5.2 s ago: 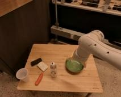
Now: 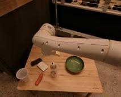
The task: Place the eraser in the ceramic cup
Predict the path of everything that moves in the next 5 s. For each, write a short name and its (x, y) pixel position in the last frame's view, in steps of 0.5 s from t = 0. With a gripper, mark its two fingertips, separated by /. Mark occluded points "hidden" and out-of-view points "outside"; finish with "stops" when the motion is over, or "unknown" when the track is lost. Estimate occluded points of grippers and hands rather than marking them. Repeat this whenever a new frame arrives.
robot's right gripper: (58, 55)/(42, 58) (53, 54)/(37, 57) (48, 53)/(33, 57) (45, 53)/(31, 57) (44, 53)/(29, 57) (43, 53)/(29, 57) (42, 53)/(28, 57) (42, 54)/(28, 57) (41, 54)/(28, 58) (41, 55)/(27, 59) (40, 50)/(26, 53)

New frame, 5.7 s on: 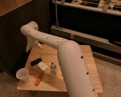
black rectangular eraser: (36, 62) (36, 62) (35, 62) (35, 62) (35, 62) (35, 62) (34, 62) stops
robot's right gripper: (40, 50)/(27, 51) (42, 56)/(30, 56) (43, 59)/(31, 58) (43, 59)/(31, 57) (44, 58)/(32, 56) (43, 58)/(32, 57) (43, 59)/(32, 57) (41, 60)/(34, 58) (39, 59)/(37, 59) (39, 58)/(38, 58) (42, 59)/(35, 58)

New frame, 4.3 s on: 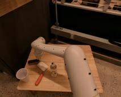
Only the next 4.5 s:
robot's right gripper: (39, 59)/(38, 59) (41, 59)/(36, 58) (44, 59)/(34, 58) (44, 59)/(34, 58) (43, 60)/(34, 59) (44, 60)/(34, 59) (39, 55)/(29, 58) (34, 49)/(25, 56) (33, 50)/(25, 58) (33, 51)/(26, 59)

